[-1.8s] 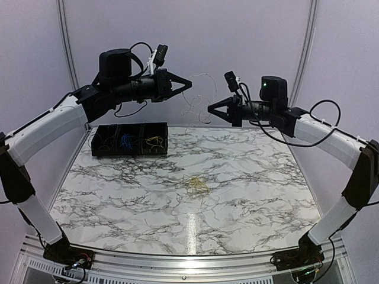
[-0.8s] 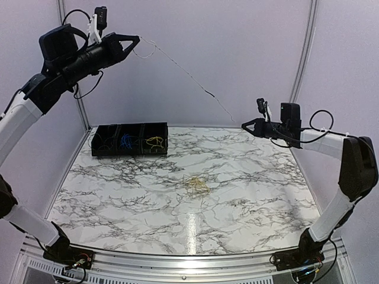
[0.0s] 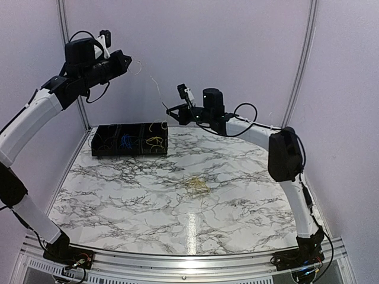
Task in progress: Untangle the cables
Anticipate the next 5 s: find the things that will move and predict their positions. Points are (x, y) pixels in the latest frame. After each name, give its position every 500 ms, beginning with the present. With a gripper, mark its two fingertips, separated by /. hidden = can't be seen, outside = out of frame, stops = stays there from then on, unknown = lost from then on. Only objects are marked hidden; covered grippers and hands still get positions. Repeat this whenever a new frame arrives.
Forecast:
yellow cable with black band: (153, 98) (145, 122) (150, 123) (158, 132) (158, 139) (156, 143) stops
robot's left gripper: (131, 60)/(131, 60) (124, 88)/(124, 88) (133, 89)/(133, 89) (152, 107)/(152, 107) (150, 121)/(150, 121) (150, 135)/(157, 133) (140, 119)/(152, 116) (157, 144)/(166, 143) (158, 151)/(165, 151) (164, 151)/(164, 151) (156, 137)/(156, 137)
robot's right gripper: (169, 112)/(169, 112) (162, 129)/(169, 125) (192, 97)/(199, 93) (210, 116)/(217, 109) (214, 123)/(220, 115) (214, 129)/(221, 121) (216, 125)/(223, 117) (217, 130)/(224, 121) (220, 132)/(227, 123) (220, 134)/(227, 125) (221, 135)/(228, 126)

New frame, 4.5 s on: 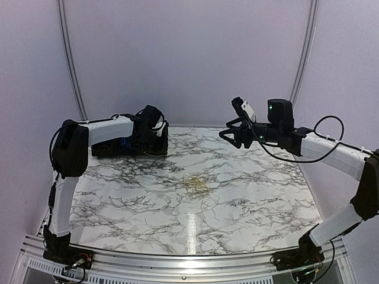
yellow cable with black band: (155, 147) (155, 144) (156, 142) stops
thin yellow cable: (196, 185) (196, 185) (196, 185) (196, 185) (196, 185) (199, 185) (208, 165) (217, 144) (216, 136) (218, 115) (220, 96)
thin yellow cable: (198, 189) (198, 189) (198, 189) (198, 189) (198, 189) (199, 188) (204, 183) (211, 175) (213, 166) (216, 148) (223, 156)
robot's left gripper: (164, 151)/(164, 151) (156, 137)/(156, 137) (158, 140)/(158, 140) (139, 126)/(150, 125) (164, 168)/(176, 169) (182, 181)/(188, 180) (195, 164)/(195, 164) (206, 138)/(206, 138) (207, 129)/(207, 129) (208, 104)/(208, 104) (210, 92)/(210, 92)
robot's right gripper: (220, 134)/(227, 125) (221, 135)/(228, 126) (224, 139)/(232, 130) (217, 165)/(221, 155) (203, 183)/(209, 175) (210, 183)/(216, 175) (214, 174)/(222, 167) (215, 131)/(222, 121) (215, 149)/(222, 135) (220, 173)/(228, 155) (215, 158)/(224, 139)

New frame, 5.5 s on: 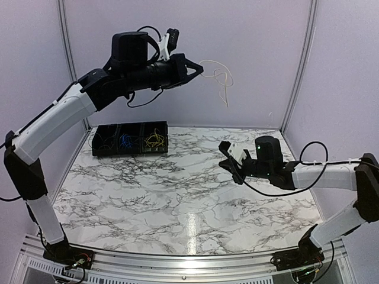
thin yellow cable: (220, 78) (197, 78) (182, 99) (166, 117) (153, 132) (155, 136) (155, 139) (155, 139) (155, 139) hidden hidden
thin yellow cable: (229, 177) (228, 179) (226, 176) (226, 175) (225, 175) (225, 175) (225, 175) (225, 175) (221, 171) (211, 160) (198, 152)
robot's left gripper: (202, 70)/(202, 70) (181, 71)/(181, 71) (165, 97)/(165, 97) (149, 109)/(149, 109) (142, 118)/(142, 118) (148, 127)/(150, 127) (140, 120)/(149, 120) (132, 112)/(155, 111) (144, 110)/(163, 115) (164, 131)/(176, 138) (178, 140)/(187, 151)
robot's right gripper: (221, 163)/(221, 163) (226, 163)/(233, 152) (230, 151)/(237, 138) (233, 154)/(240, 141) (234, 159)/(240, 146) (233, 162)/(239, 149) (230, 160)/(237, 150) (229, 171)/(234, 161) (228, 174)/(230, 168) (214, 155)/(214, 155) (204, 146)/(204, 145)

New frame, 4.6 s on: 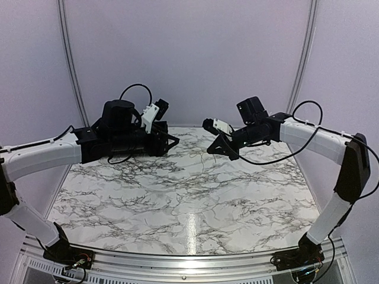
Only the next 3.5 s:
thin yellow cable: (203, 154) (197, 151) (196, 149) (183, 133) (159, 128) (156, 132) (156, 135) (155, 138)
robot's left gripper: (168, 134)/(179, 142) (179, 142)/(188, 152) (192, 148)/(192, 149) (174, 125)/(174, 125) (149, 114)/(149, 114) (144, 122)/(144, 122) (145, 128)/(148, 129) (135, 113)/(153, 115)
robot's right gripper: (209, 152)/(209, 152) (203, 145)/(203, 145) (202, 144)/(202, 144) (222, 140)/(226, 133) (233, 155)/(237, 149) (237, 159)/(241, 152) (237, 159)/(242, 152) (236, 153)/(242, 144)

